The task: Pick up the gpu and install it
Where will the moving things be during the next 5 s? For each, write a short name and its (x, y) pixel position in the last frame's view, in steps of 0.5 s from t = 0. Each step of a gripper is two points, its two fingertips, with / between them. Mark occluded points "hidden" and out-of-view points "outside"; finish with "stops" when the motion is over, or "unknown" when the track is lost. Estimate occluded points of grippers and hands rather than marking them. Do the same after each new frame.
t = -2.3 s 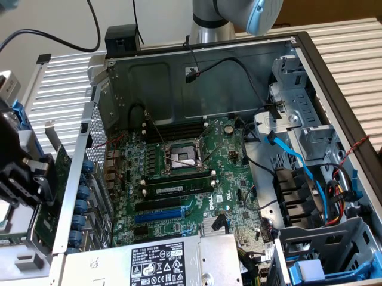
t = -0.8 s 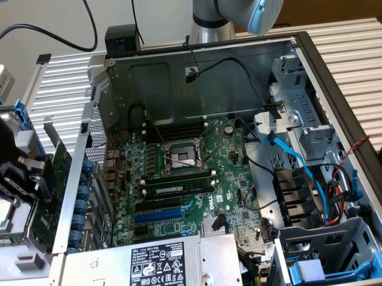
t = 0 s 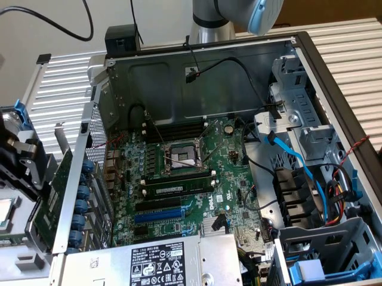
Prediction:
black two-finger gripper: (36, 200)/(47, 194) (35, 201)/(46, 196) (34, 202)/(46, 199) (32, 199)/(43, 196) (29, 194)/(41, 191) (23, 192)/(36, 189) (25, 192)/(38, 188) (24, 192)/(37, 188) (20, 193)/(34, 188) (14, 197)/(38, 190) (16, 198)/(39, 191)

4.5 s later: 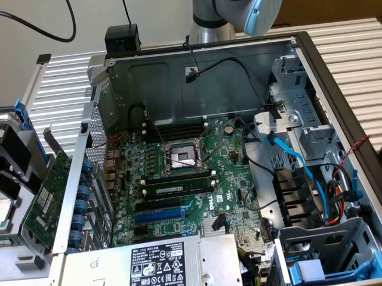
black two-finger gripper: (14, 197)/(38, 190) (16, 198)/(39, 191) (18, 201)/(41, 193) (19, 204)/(44, 196) (23, 209)/(47, 201) (23, 213)/(47, 204) (23, 216)/(47, 206) (23, 217)/(47, 206) (26, 215)/(50, 204) (29, 210)/(54, 201) (31, 209)/(55, 200)

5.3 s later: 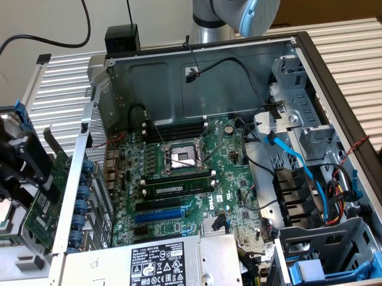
green graphics card: (47, 198) (47, 198) (47, 198) (47, 198) (46, 195) (44, 191) (42, 187) (39, 180) (35, 170) (30, 159) (26, 150)
black two-finger gripper: (32, 208)/(56, 200) (35, 208)/(55, 201) (39, 208)/(53, 203) (42, 208)/(51, 204) (42, 206)/(49, 203) (40, 202)/(47, 199) (38, 198)/(45, 195) (34, 192)/(41, 188) (28, 181)/(35, 177) (22, 170)/(29, 166) (17, 161)/(24, 157)

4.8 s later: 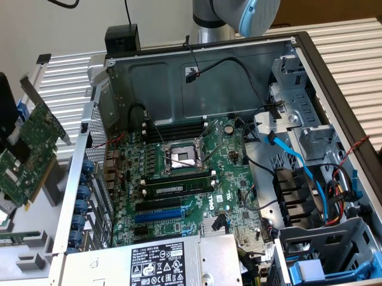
green graphics card: (27, 152) (25, 147) (23, 143) (22, 139) (21, 136) (19, 137) (15, 139) (11, 142) (8, 136) (5, 123) (3, 108)
black two-finger gripper: (18, 163)/(25, 159) (16, 158)/(22, 154) (14, 154)/(21, 150) (14, 151)/(21, 146) (13, 148)/(20, 144) (11, 150)/(18, 145) (6, 152)/(12, 148) (0, 155)/(6, 151) (0, 149)/(3, 145) outside outside

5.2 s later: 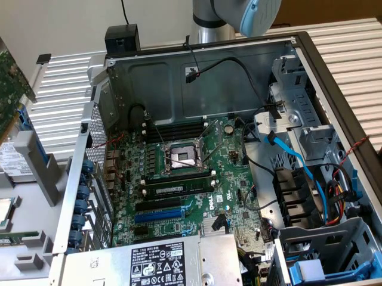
green graphics card: (3, 101) (2, 94) (2, 87) (1, 84) (1, 79) (1, 68) (1, 61) hidden hidden hidden hidden

